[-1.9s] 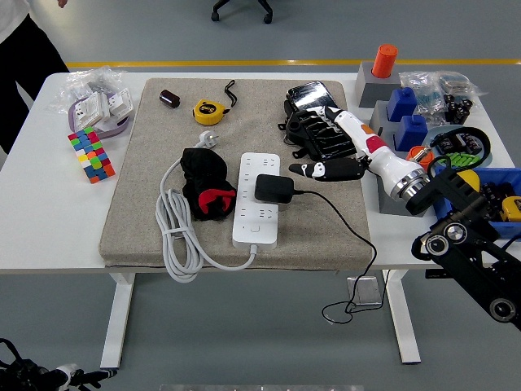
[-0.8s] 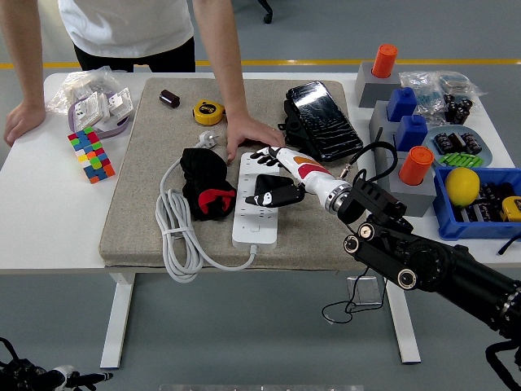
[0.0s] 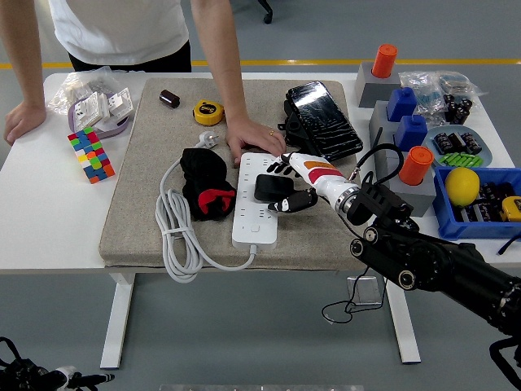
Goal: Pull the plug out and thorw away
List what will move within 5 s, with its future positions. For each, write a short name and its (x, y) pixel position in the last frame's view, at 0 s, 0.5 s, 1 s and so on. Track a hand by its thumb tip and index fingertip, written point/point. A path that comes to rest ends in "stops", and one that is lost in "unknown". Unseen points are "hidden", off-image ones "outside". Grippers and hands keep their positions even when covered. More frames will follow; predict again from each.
black power adapter: (274, 189) (274, 189) (275, 189) (270, 190) (266, 187) (280, 177) (299, 178) (310, 190) (320, 197) stops
right robot hand: (269, 207)/(267, 169) (273, 209)/(269, 175) (274, 204)/(269, 174) (271, 204)/(265, 176) (267, 201)/(262, 174) (280, 191)/(277, 164) (299, 193)/(297, 163) (303, 201)/(302, 167) (289, 197)/(289, 157) (269, 213)/(266, 169) (264, 251)/(245, 212)

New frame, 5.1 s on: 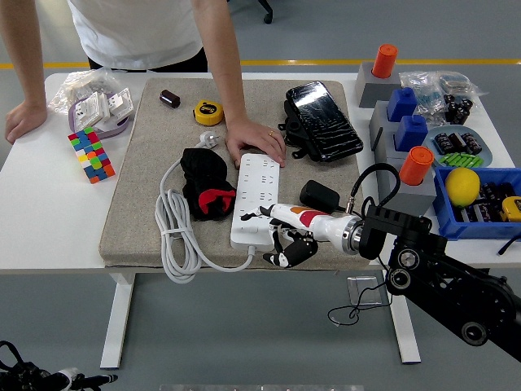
right robot hand: (264, 257)/(242, 218) (273, 264)/(250, 229) (270, 255)/(246, 217) (269, 227)/(250, 182) (294, 197)/(286, 140) (319, 178)/(321, 118) (340, 178)/(348, 120) (351, 193)/(361, 132) (354, 207)/(364, 148) stops
left robot hand: (99, 389)/(116, 377) (99, 389)/(116, 377) (98, 389)/(116, 376) (98, 389)/(116, 376) (100, 389)/(117, 376) (101, 389)/(118, 376) (100, 389)/(118, 381) (99, 389)/(117, 387) (95, 389)/(112, 389) (91, 389)/(107, 389) outside

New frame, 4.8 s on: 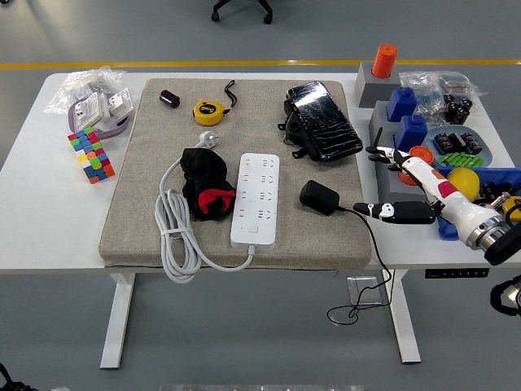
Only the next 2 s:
right robot hand: (353, 207)/(366, 149) (353, 213)/(365, 158) (353, 214)/(365, 160) (353, 212)/(365, 157) (352, 209)/(364, 154)

